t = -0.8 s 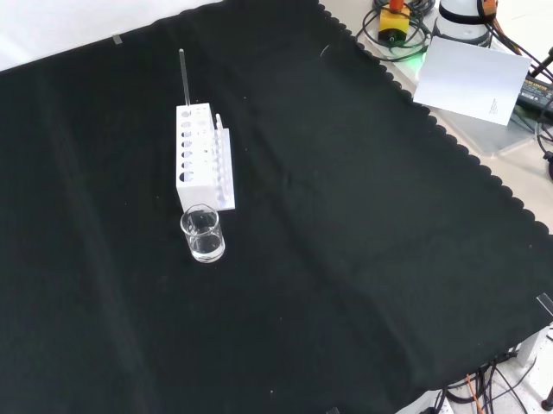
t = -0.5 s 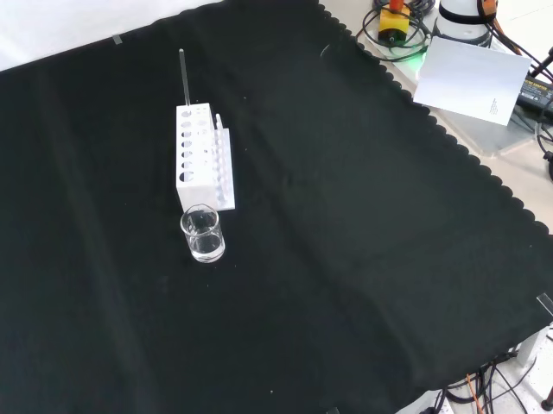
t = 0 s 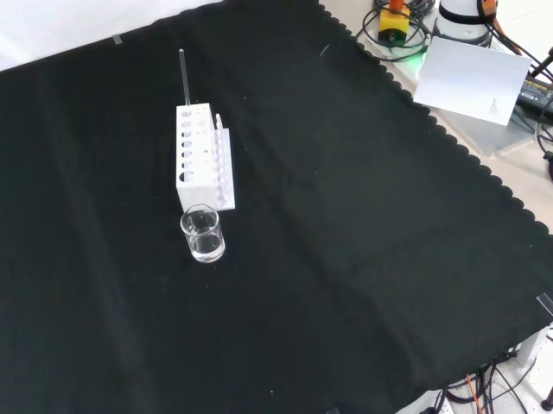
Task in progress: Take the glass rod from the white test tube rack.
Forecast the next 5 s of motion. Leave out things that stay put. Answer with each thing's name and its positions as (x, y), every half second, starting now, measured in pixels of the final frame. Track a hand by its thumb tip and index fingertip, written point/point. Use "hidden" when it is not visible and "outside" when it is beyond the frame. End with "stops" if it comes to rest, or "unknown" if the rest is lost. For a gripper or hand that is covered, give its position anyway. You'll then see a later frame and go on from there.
white and black robot hand: outside outside outside outside outside outside outside (191, 13)/(139, 6) (195, 34)/(147, 32) (198, 51)/(154, 52) (200, 58)/(158, 60)

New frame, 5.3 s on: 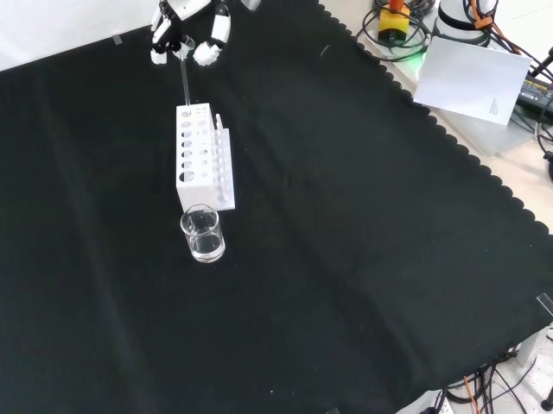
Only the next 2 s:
clear glass rod: (186, 93) (186, 93) (185, 89) (184, 78) (183, 66)
white and black robot hand: (200, 59)/(160, 60) (196, 63)/(166, 66) (192, 61)/(171, 64) (190, 49)/(172, 50) (188, 37)/(173, 36)

